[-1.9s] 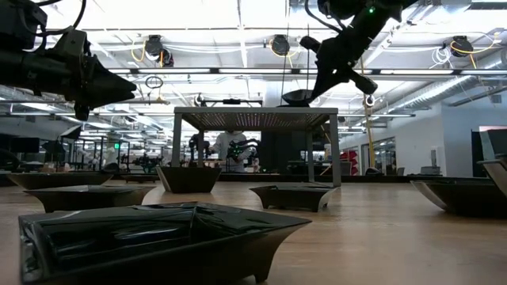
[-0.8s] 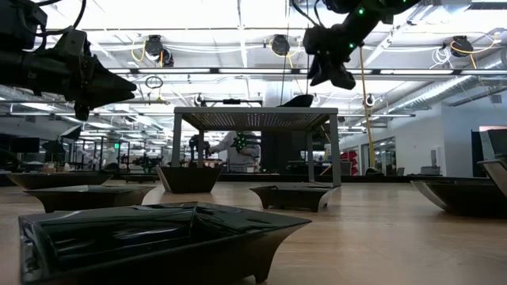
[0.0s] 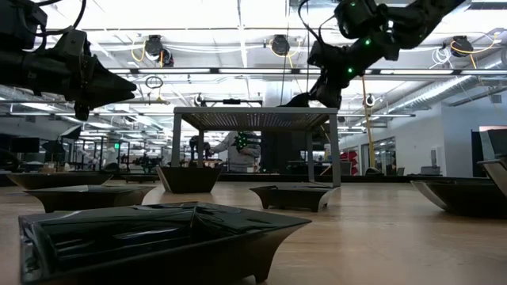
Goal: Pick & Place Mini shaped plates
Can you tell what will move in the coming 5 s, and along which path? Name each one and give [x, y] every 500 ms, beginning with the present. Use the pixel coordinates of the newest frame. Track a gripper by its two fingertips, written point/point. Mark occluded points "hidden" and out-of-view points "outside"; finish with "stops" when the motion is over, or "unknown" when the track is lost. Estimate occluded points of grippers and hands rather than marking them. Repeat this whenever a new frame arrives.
robot's right gripper: [308, 98]/[310, 93] [315, 94]/[317, 88] [307, 95]/[310, 90] [308, 83]/[312, 80] [312, 93]/[317, 93] [310, 99]/[315, 100] [312, 96]/[316, 97] [307, 97]/[317, 105] [307, 107]/[317, 114] [305, 102]/[312, 107] [299, 87]/[305, 91]

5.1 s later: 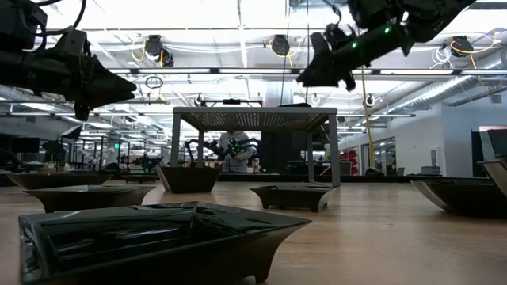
shallow black mini plate: [461, 189] [461, 189] [461, 189] [461, 189] [464, 189] [467, 189] [469, 189] [458, 173] [381, 169] [297, 171] [283, 184]
robot's right gripper: [296, 80]/[301, 84] [362, 124]/[361, 126] [460, 166]/[449, 169] [487, 203]/[475, 205] [493, 188]/[481, 195] [488, 178]/[478, 189] [501, 196]/[492, 206] [476, 197]/[476, 197] [356, 151]/[356, 151] [292, 170]/[292, 170] [281, 166]/[284, 169]

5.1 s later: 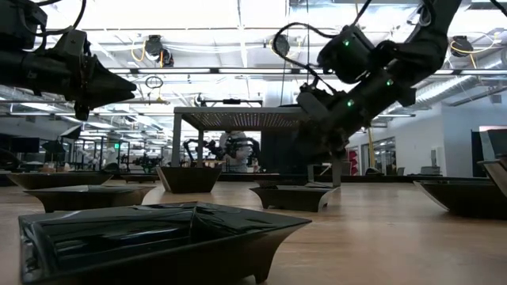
round black mini plate: [475, 198] [475, 198] [473, 198] [459, 191] [424, 155] [325, 73] [302, 66] [294, 84] [294, 100] [294, 104] [295, 106]
robot's right gripper: [281, 162]/[285, 165] [371, 139]/[366, 153] [441, 169]/[427, 185] [450, 187]/[436, 200] [402, 169]/[402, 169] [308, 70]/[308, 70] [316, 68]/[316, 68] [308, 89]/[308, 89] [307, 100]/[307, 100] [306, 101]/[309, 102] [290, 56]/[296, 62]

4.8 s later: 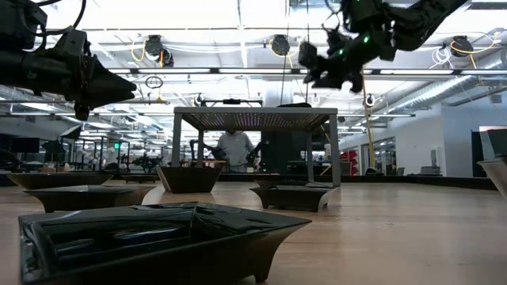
robot's right gripper: [303, 81]/[310, 85] [316, 70]/[317, 80] [500, 73]/[487, 92] outside outside outside outside outside outside outside outside

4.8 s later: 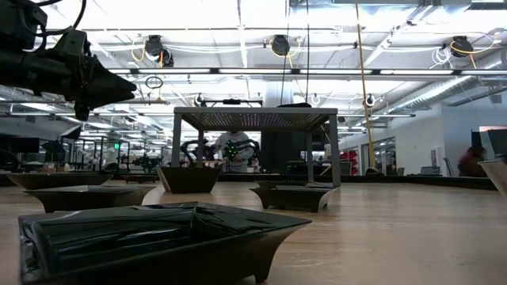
deep square black dish: hidden hidden hidden [365, 142] [361, 159] [360, 177] [361, 182] stops
robot's left gripper: [136, 95]/[136, 88] [136, 95]/[136, 88] [136, 95]/[136, 88] [136, 95]/[136, 88] [136, 95]/[136, 88] [136, 95]/[136, 88] [136, 94]/[137, 87] [139, 63]/[137, 54] [169, 98]/[169, 92] [192, 137]/[189, 128] [196, 178]/[194, 182]
robot's right gripper: outside outside outside [436, 107]/[436, 107] [357, 156]/[357, 156] [358, 164]/[357, 166] [338, 109]/[335, 114] [337, 73]/[335, 81] [335, 79]/[334, 86] [346, 99]/[345, 105] [350, 104]/[348, 110]

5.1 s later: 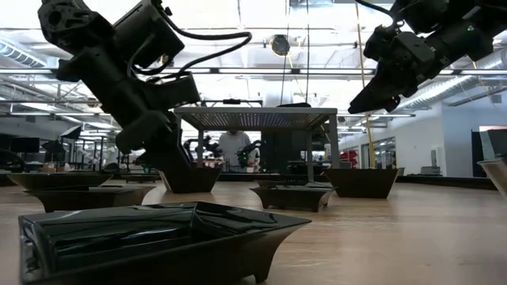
deep square black dish: [361, 182] [361, 182] [361, 182] [361, 182] [361, 182] [361, 182] [361, 182] [357, 170] [335, 109] [314, 48] [217, 53]
deep square black dish: [190, 179] [221, 161] [261, 78] [245, 88] [230, 98] [218, 105] stops
robot's left gripper: [197, 177]/[196, 182] [225, 146]/[225, 146] [264, 74]/[265, 74] [226, 104]/[226, 104] [224, 105]/[227, 107] [257, 58]/[260, 56] [328, 106]/[326, 108] [359, 162]/[360, 168] [355, 181]/[355, 182] [314, 51]/[314, 51] [223, 55]/[223, 55]
robot's right gripper: [351, 105]/[349, 111] [357, 114]/[355, 119] [357, 114]/[355, 118] [358, 114]/[355, 118] [357, 114]/[355, 118] [358, 114]/[355, 118] [358, 115]/[355, 119] [360, 117]/[358, 122] [360, 117]/[358, 122] [362, 115]/[359, 120] [363, 114]/[360, 119]

